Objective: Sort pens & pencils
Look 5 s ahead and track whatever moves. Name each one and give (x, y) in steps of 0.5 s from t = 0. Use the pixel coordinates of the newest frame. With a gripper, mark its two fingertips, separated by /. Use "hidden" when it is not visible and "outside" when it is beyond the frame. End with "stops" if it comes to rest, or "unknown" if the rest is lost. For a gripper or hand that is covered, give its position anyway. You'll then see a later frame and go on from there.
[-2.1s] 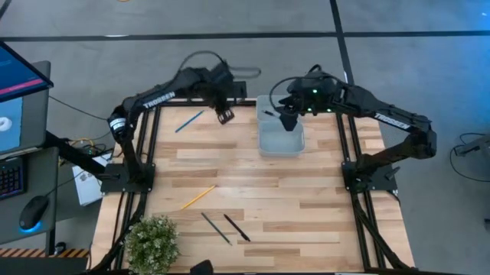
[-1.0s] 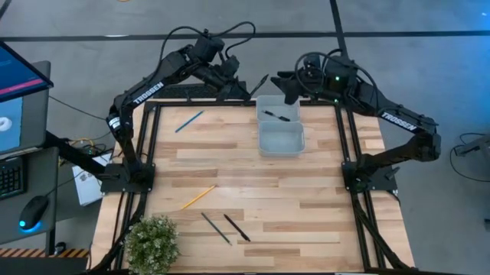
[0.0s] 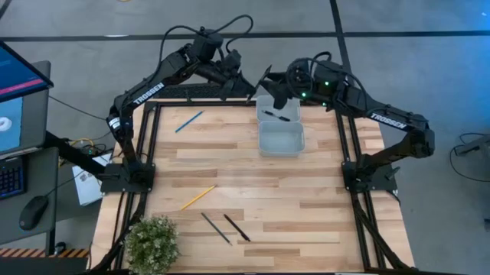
black pen: (260, 84) (261, 85) (262, 85) (263, 85) (263, 85) (264, 85) (271, 85) (277, 83) (278, 91) (279, 101) (281, 106)
robot's left gripper: (256, 92)/(256, 93) (260, 94)/(260, 95) (260, 93)/(260, 94) (260, 90)/(260, 92) (261, 90)/(260, 91) (262, 89)/(261, 93) (249, 85)/(248, 91) (230, 84)/(231, 91) (218, 82)/(220, 89) (216, 84)/(219, 91) (211, 91)/(214, 97)
robot's right gripper: (259, 81)/(266, 74) (259, 78)/(266, 71) (261, 76)/(263, 73) (262, 76)/(263, 74) (262, 76)/(263, 74) (262, 76)/(263, 74) (266, 77)/(268, 76) (270, 78)/(272, 76) (269, 88)/(271, 86) (272, 99)/(274, 97) (273, 101)/(274, 98)

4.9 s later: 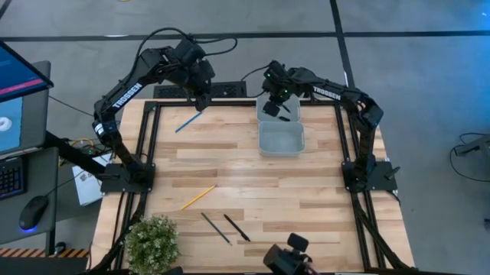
black pen: (281, 105) (281, 110) (281, 113) (280, 114) (280, 115) (279, 115) hidden hidden hidden (279, 115) (279, 115)
robot's left gripper: (211, 91)/(214, 97) (211, 91)/(214, 97) (211, 90)/(214, 97) (211, 100)/(214, 105) (201, 112)/(205, 116) (203, 128)/(205, 134) (210, 138)/(212, 144) (219, 155)/(218, 162) (224, 168)/(220, 180) (228, 194)/(220, 205) (236, 213)/(226, 223)
robot's right gripper: (273, 101)/(275, 99) (272, 102)/(275, 98) (271, 102)/(275, 96) (256, 92)/(259, 86) (257, 95)/(260, 89) (249, 126)/(250, 120) (257, 134)/(258, 128) (263, 139)/(265, 134) (261, 145)/(263, 140) (259, 146)/(262, 141) (257, 144)/(260, 139)

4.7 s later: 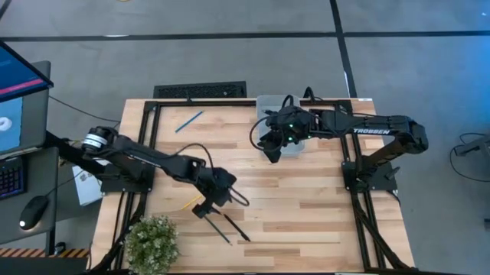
black pen: (237, 228) (237, 228) (237, 228) (237, 228) (238, 227) (239, 226) (239, 223) (238, 209) (242, 183) (249, 159) (255, 140)
robot's left gripper: (232, 203)/(223, 214) (235, 216)/(226, 226) (238, 213)/(230, 223) (237, 214)/(229, 225) (233, 216)/(227, 224) (230, 220)/(228, 222) (230, 217)/(229, 218) (231, 203)/(230, 204) (237, 180)/(237, 181) (242, 153)/(242, 154) (248, 139)/(248, 140)
robot's right gripper: (258, 145)/(260, 140) (257, 144)/(260, 139) (257, 149)/(259, 143) (257, 157)/(259, 151) (257, 160)/(259, 154) (257, 159)/(259, 153) (257, 158)/(259, 152) (258, 156)/(260, 150) (271, 133)/(275, 128) (276, 135)/(280, 130) (266, 134)/(271, 126)

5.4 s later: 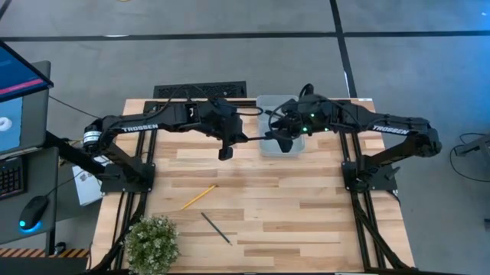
black pen: (254, 139) (256, 142) (260, 139) (262, 136) (261, 134) (261, 133) (260, 132) (260, 132) (260, 131) (261, 130) (269, 121)
robot's left gripper: (247, 139)/(247, 141) (248, 143)/(248, 144) (250, 141)/(250, 142) (254, 133)/(254, 135) (251, 133)/(251, 135) (251, 133)/(251, 135) (251, 132)/(251, 134) (251, 130)/(251, 132) (251, 130)/(251, 132) (251, 127)/(250, 133) (239, 112)/(240, 120)
robot's right gripper: (265, 135)/(270, 126) (265, 139)/(269, 129) (265, 139)/(269, 129) (265, 138)/(270, 129) (262, 136)/(267, 126) (263, 135)/(266, 128) (264, 133)/(266, 129) (264, 132)/(265, 130) (264, 132)/(265, 130) (264, 132)/(265, 130) (270, 123)/(271, 121)

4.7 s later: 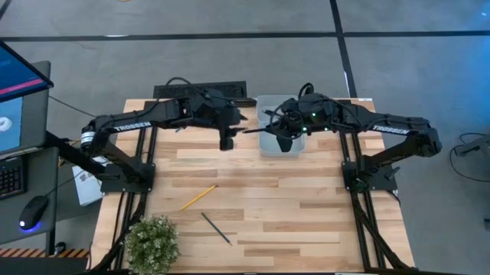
black pen: (262, 130) (274, 115) (281, 106) (279, 110) (277, 114) (278, 115) (279, 115) hidden hidden hidden hidden
robot's left gripper: (247, 118)/(247, 126) (235, 114)/(236, 122) (231, 120)/(232, 128) (229, 122)/(230, 129) (229, 122)/(230, 130) (229, 122)/(230, 130) (219, 117)/(221, 124) (208, 140)/(208, 148) (198, 154)/(199, 162) (200, 166)/(202, 175) (194, 178)/(198, 185)
robot's right gripper: (265, 131)/(266, 129) (276, 115)/(277, 113) (284, 106)/(285, 105) (276, 109)/(278, 109) (275, 113)/(278, 113) (276, 112)/(280, 112) (273, 100)/(277, 99) (266, 116)/(268, 113) stops

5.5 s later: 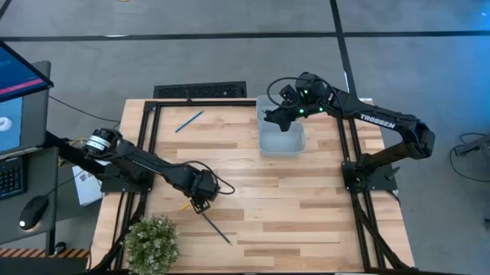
yellow pencil: (198, 197) (198, 197) (199, 197) (200, 198) (200, 199) (204, 191) (209, 172) (223, 141) (229, 124) (232, 117) (232, 119)
robot's left gripper: (194, 190)/(199, 197) (196, 196)/(199, 204) (198, 197)/(202, 204) (201, 199)/(203, 202) (203, 199)/(203, 199) (204, 192)/(204, 193) (205, 174)/(205, 174) (223, 143)/(223, 144) (229, 122)/(229, 122) stops
robot's right gripper: (264, 119)/(267, 116) (264, 119)/(267, 116) (264, 119)/(267, 116) (264, 119)/(267, 116) (264, 119)/(267, 116) (264, 120)/(267, 116) (264, 120)/(267, 117) (257, 116)/(258, 112) (251, 112)/(253, 104) (249, 114)/(250, 104) (240, 115)/(240, 106)

